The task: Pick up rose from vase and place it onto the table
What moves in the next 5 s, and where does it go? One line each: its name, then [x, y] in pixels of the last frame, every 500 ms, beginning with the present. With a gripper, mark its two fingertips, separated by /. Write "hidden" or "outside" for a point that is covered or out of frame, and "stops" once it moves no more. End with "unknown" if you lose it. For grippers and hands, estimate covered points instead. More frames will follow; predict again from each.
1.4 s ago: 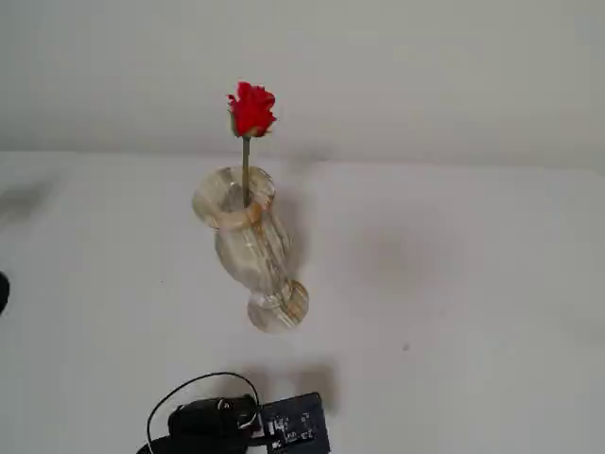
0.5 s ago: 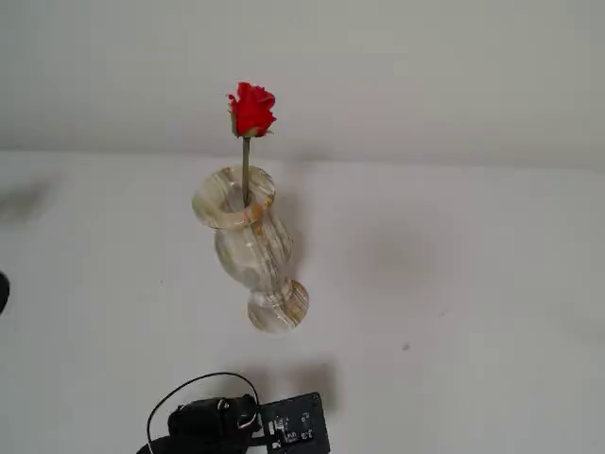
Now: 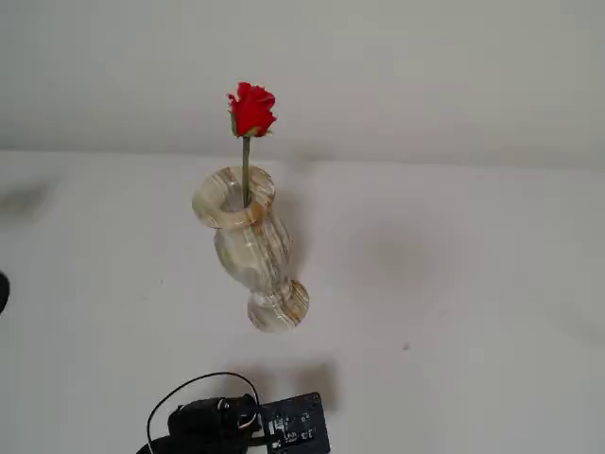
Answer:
red rose with green stem: [248, 156] [248, 156] [248, 156] [248, 156] [248, 156] [250, 153] [255, 149] [259, 144] [246, 99] [316, 153] [355, 217]
black robot gripper: [250, 398]/[242, 400] [252, 360]/[227, 360] [254, 323]/[212, 320] [257, 261]/[208, 258] [259, 184]/[212, 180] [265, 144]/[226, 141] [274, 130]/[246, 127] [283, 115]/[267, 113] [287, 24]/[271, 23] [369, 70]/[353, 70] [404, 146]/[389, 145]

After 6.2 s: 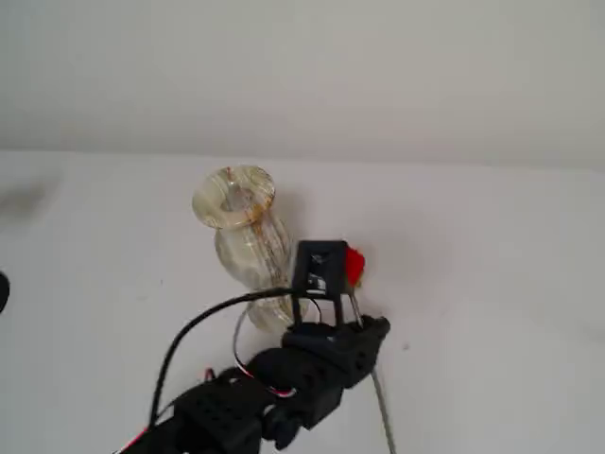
red rose with green stem: [367, 345] [366, 350] [365, 355] [364, 359] [415, 360] [434, 358] stops
black robot gripper: [385, 323]/[372, 319] [395, 329]/[374, 323] [405, 335]/[375, 327] [415, 340]/[376, 331] [445, 330]/[387, 325] [439, 316]/[375, 313] [381, 300]/[336, 294] [304, 282]/[291, 274] [251, 326]/[245, 328] [253, 383]/[246, 385] [260, 411]/[252, 413]

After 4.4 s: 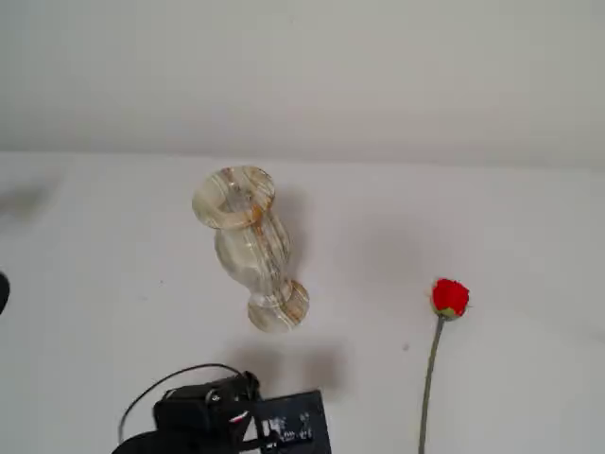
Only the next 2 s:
black robot gripper: [251, 376]/[244, 377] [260, 411]/[252, 413] stops

